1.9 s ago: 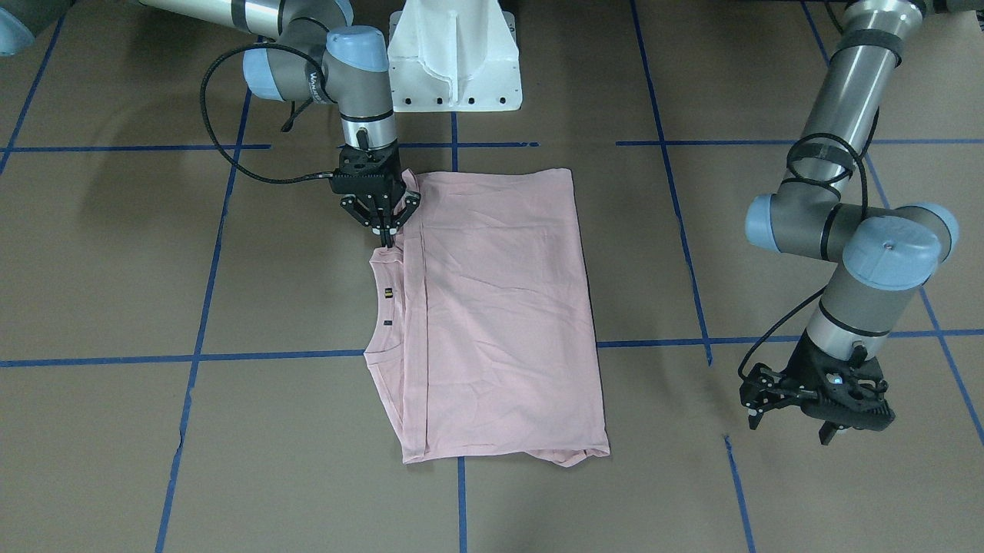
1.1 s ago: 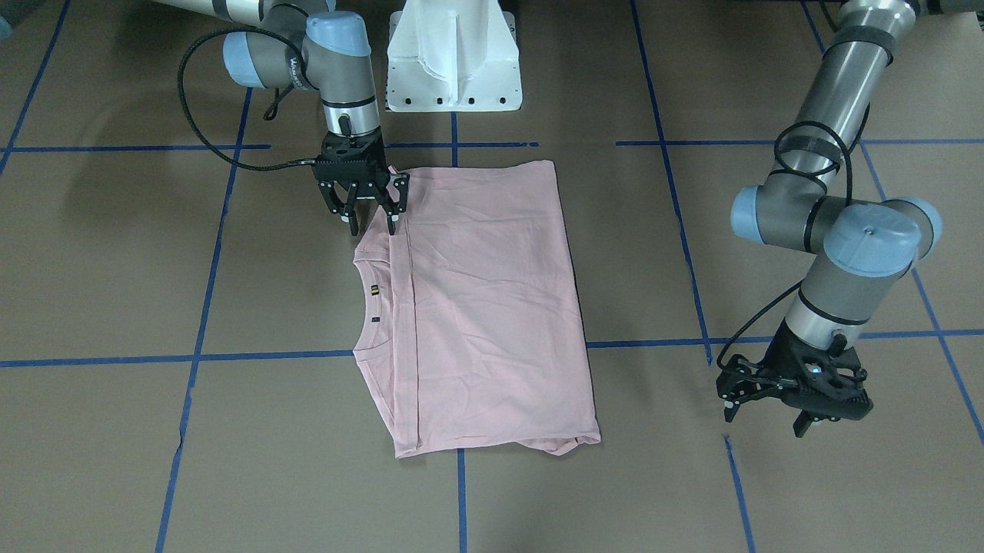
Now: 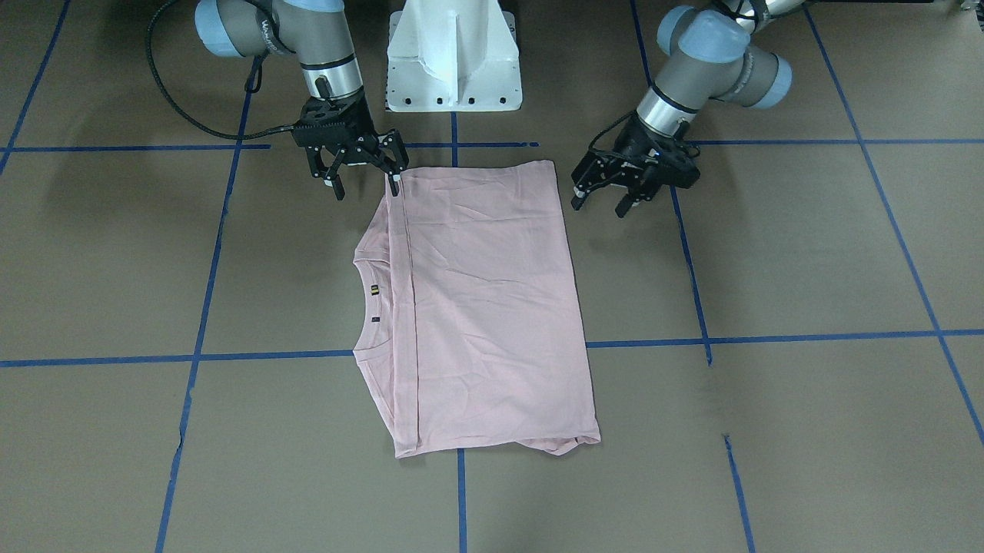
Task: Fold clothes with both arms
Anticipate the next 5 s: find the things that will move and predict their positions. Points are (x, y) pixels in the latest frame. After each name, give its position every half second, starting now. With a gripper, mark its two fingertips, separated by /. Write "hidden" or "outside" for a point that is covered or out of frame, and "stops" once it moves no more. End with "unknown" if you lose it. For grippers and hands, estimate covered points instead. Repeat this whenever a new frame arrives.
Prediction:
robot's left gripper: (613, 214)/(572, 206) (571, 182)/(548, 181) (565, 176)/(546, 176) (560, 171)/(541, 171) (552, 167)/(536, 167) (544, 167)/(543, 167) stops
robot's right gripper: (395, 196)/(345, 200) (395, 196)/(345, 199) (395, 196)/(345, 200) (394, 196)/(344, 200) (394, 197)/(344, 200) (395, 196)/(345, 200) (409, 189)/(365, 186) (407, 184)/(380, 179) (415, 186)/(385, 179) (420, 182)/(390, 175) (421, 180)/(392, 174)

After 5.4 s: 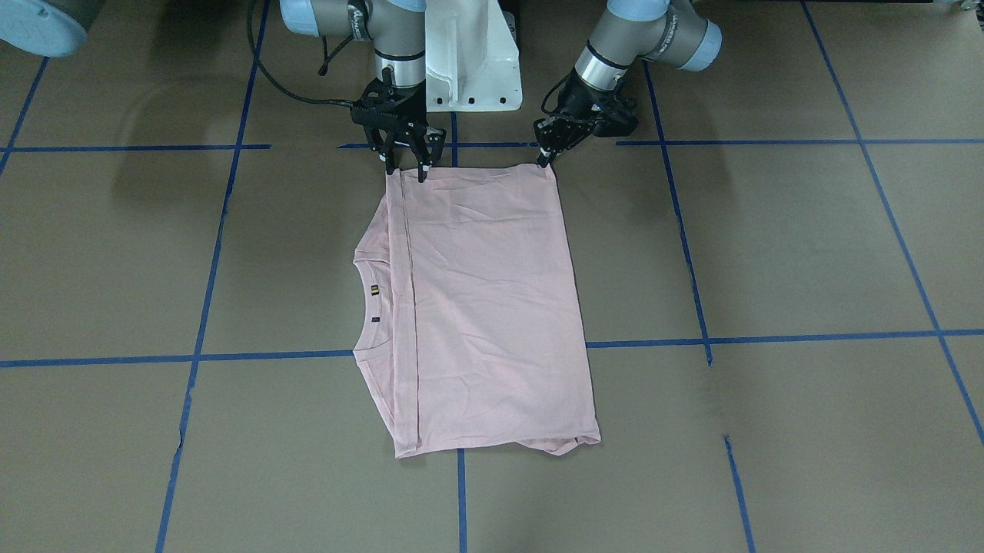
pink t-shirt: (477, 312) (477, 312) (477, 312) (477, 312) (476, 306) (474, 291) (472, 272) (473, 232) (475, 211) (479, 244) (480, 251)
robot's left gripper: (542, 166)/(541, 166) (542, 166)/(541, 166) (542, 166)/(541, 166) (541, 166)/(541, 166) (541, 166)/(540, 166) (540, 162)/(539, 162) (536, 106)/(535, 106) (532, 34)/(531, 34) (539, 100)/(538, 100) (558, 166)/(557, 166) (567, 227)/(567, 227)
robot's right gripper: (422, 181)/(393, 174) (422, 181)/(394, 175) (422, 183)/(395, 177) (421, 184)/(402, 179) (413, 182)/(413, 182) (414, 177)/(413, 177) (403, 129)/(402, 129) (384, 79)/(383, 79) (398, 125)/(397, 125) (411, 204)/(410, 204) (422, 254)/(421, 254)

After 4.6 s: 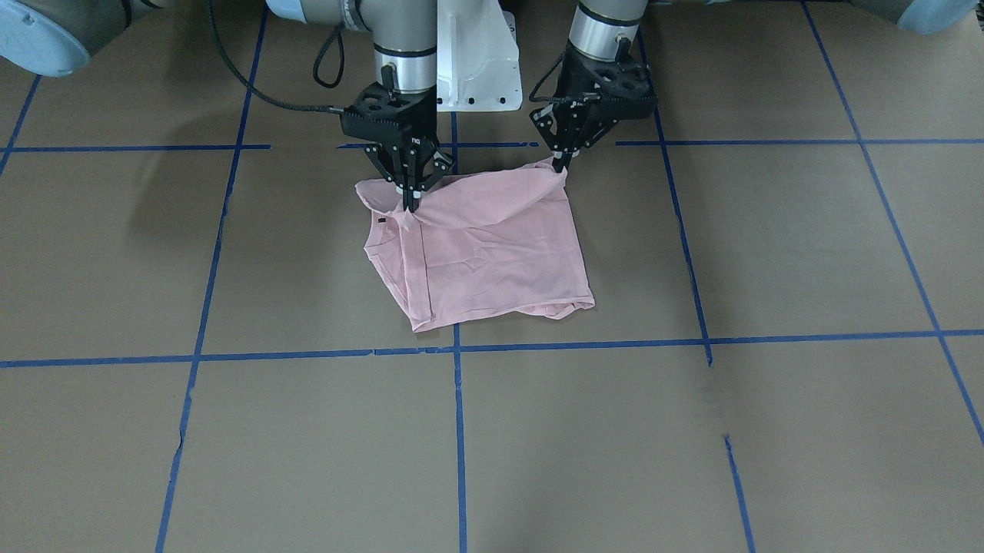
robot's left gripper: (560, 173)/(559, 173) (569, 232)/(568, 233) (576, 260)/(575, 260) (581, 281)/(580, 281) (583, 283)/(579, 284) (607, 276)/(563, 275) (615, 270)/(561, 266) (614, 269)/(560, 265) (614, 267)/(560, 263) (606, 262)/(554, 259) (580, 225)/(531, 221)
robot's right gripper: (413, 212)/(412, 211) (422, 258)/(421, 258) (424, 281)/(423, 281) (425, 295)/(425, 294) (429, 300)/(419, 297) (455, 294)/(408, 285) (466, 278)/(412, 272) (442, 300)/(388, 295) (386, 361)/(327, 354) (395, 351)/(333, 349) (387, 336)/(324, 335)

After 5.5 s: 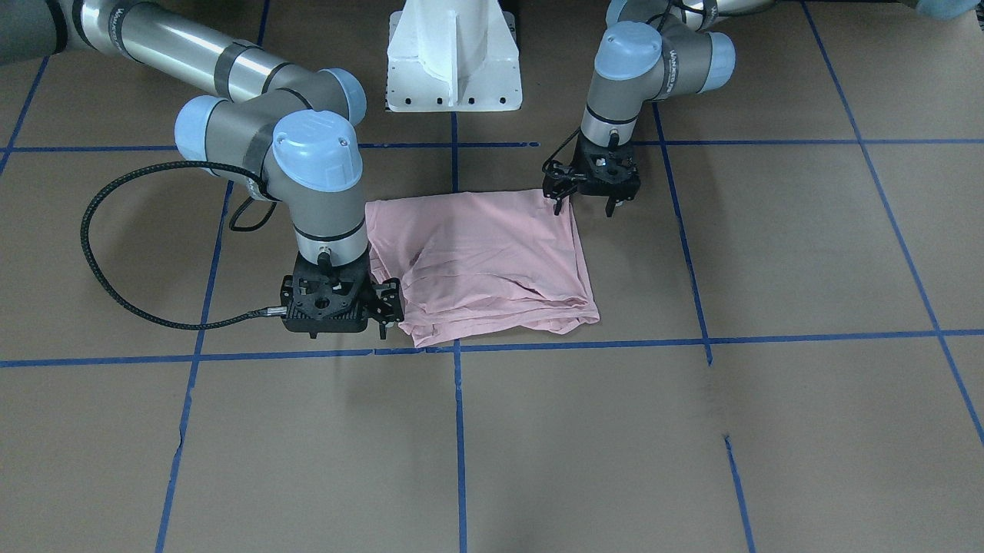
robot's left gripper: (605, 215)/(557, 213) (644, 229)/(594, 226) (735, 258)/(675, 247) (942, 267)/(864, 246) outside outside outside outside stops
robot's right gripper: (383, 335)/(319, 335) (373, 334)/(310, 333) (290, 327)/(222, 334) (116, 326)/(38, 344) outside outside outside stops

